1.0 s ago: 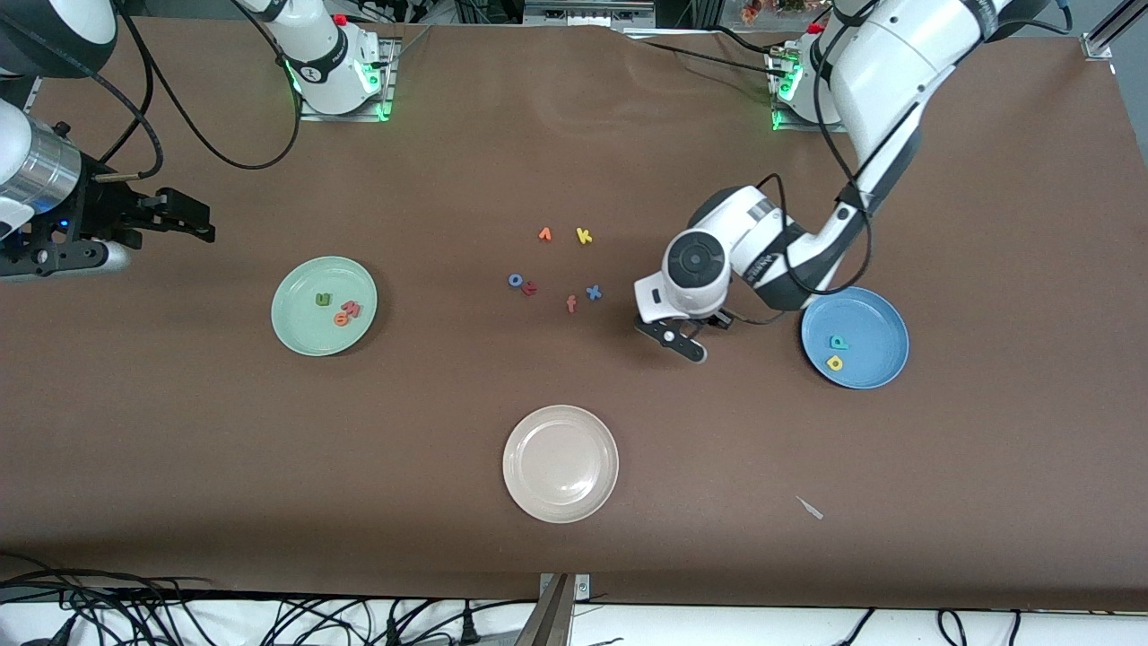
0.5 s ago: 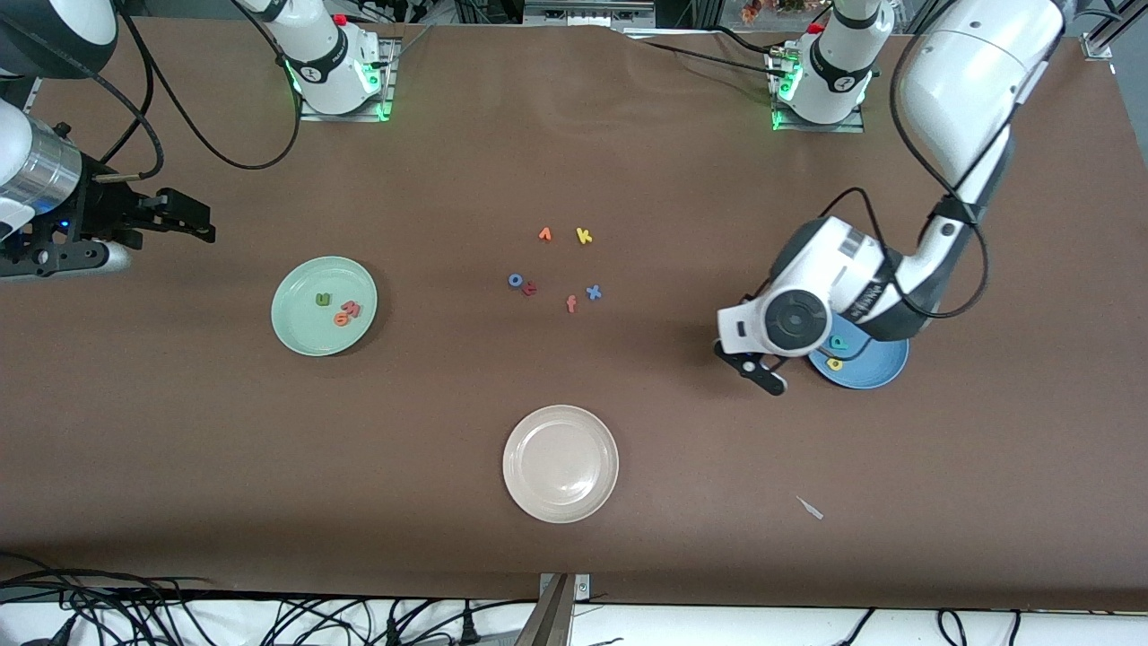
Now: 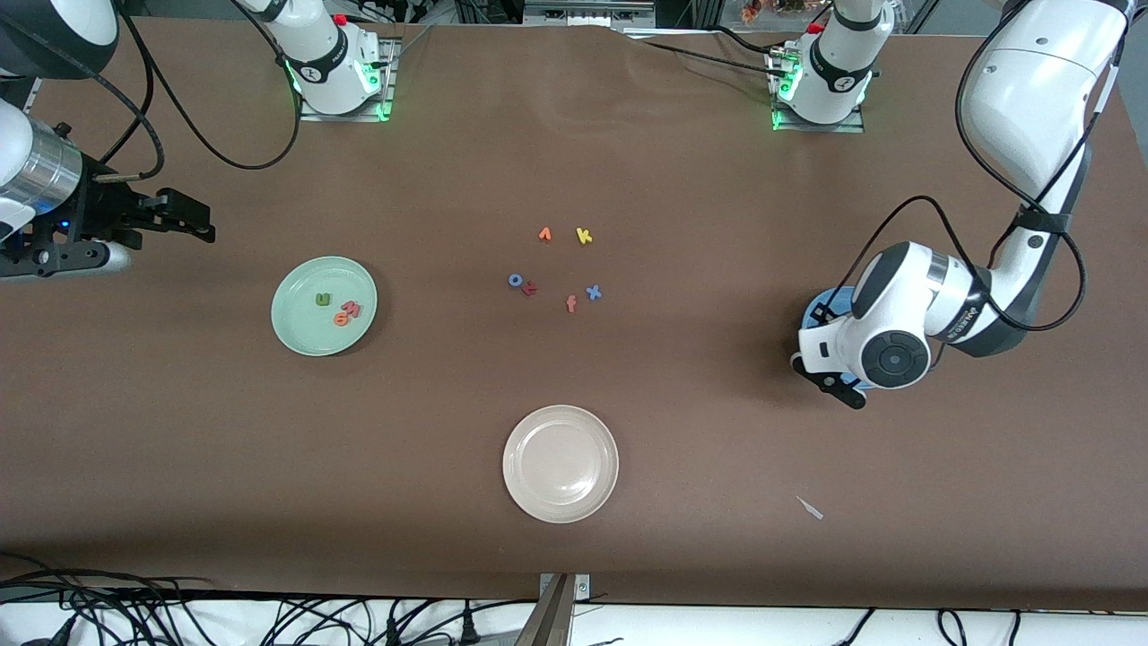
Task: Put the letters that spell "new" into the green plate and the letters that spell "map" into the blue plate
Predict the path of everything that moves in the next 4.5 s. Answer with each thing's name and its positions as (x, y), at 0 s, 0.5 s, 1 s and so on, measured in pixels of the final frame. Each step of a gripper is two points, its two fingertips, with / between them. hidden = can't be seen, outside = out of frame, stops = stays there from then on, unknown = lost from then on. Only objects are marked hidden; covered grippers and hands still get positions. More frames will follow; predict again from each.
robot's left gripper: (834, 322)/(847, 330) (845, 312)/(880, 333) (893, 306)/(949, 331) (926, 299)/(988, 316) (947, 282)/(1015, 291) (961, 251)/(1032, 250) (963, 217)/(1040, 217) (962, 209)/(1038, 209) (959, 195)/(1034, 195) (970, 202)/(1042, 200)

